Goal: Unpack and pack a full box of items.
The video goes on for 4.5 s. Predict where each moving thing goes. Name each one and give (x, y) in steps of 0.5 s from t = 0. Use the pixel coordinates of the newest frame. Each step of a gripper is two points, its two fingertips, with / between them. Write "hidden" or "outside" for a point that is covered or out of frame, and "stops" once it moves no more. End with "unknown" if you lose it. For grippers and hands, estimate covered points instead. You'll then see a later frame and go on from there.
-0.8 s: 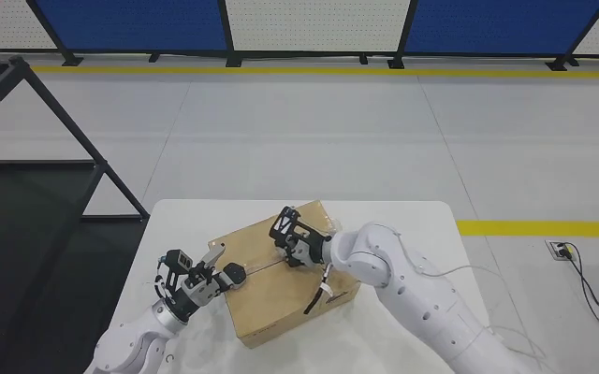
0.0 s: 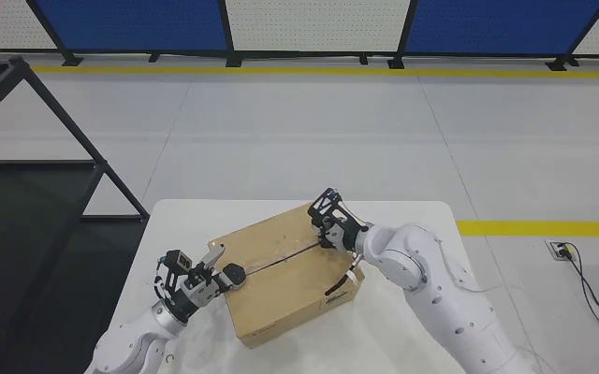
robot's left gripper: (241, 271)/(219, 245) (241, 271)/(218, 245) (239, 270)/(216, 244) (231, 267)/(206, 241) (227, 263)/(197, 238) (233, 268)/(205, 242) (229, 267)/(198, 242) (242, 267)/(218, 240) (248, 269)/(230, 240) (248, 269)/(230, 240)
robot's right gripper: (312, 226)/(312, 226) (324, 225)/(324, 224) (304, 239)/(304, 238) (311, 233)/(311, 233) (276, 246)/(276, 246) (269, 246)/(270, 246) (277, 239)/(277, 239) (296, 237)/(296, 237) (299, 261)/(314, 216) (300, 270)/(321, 210)

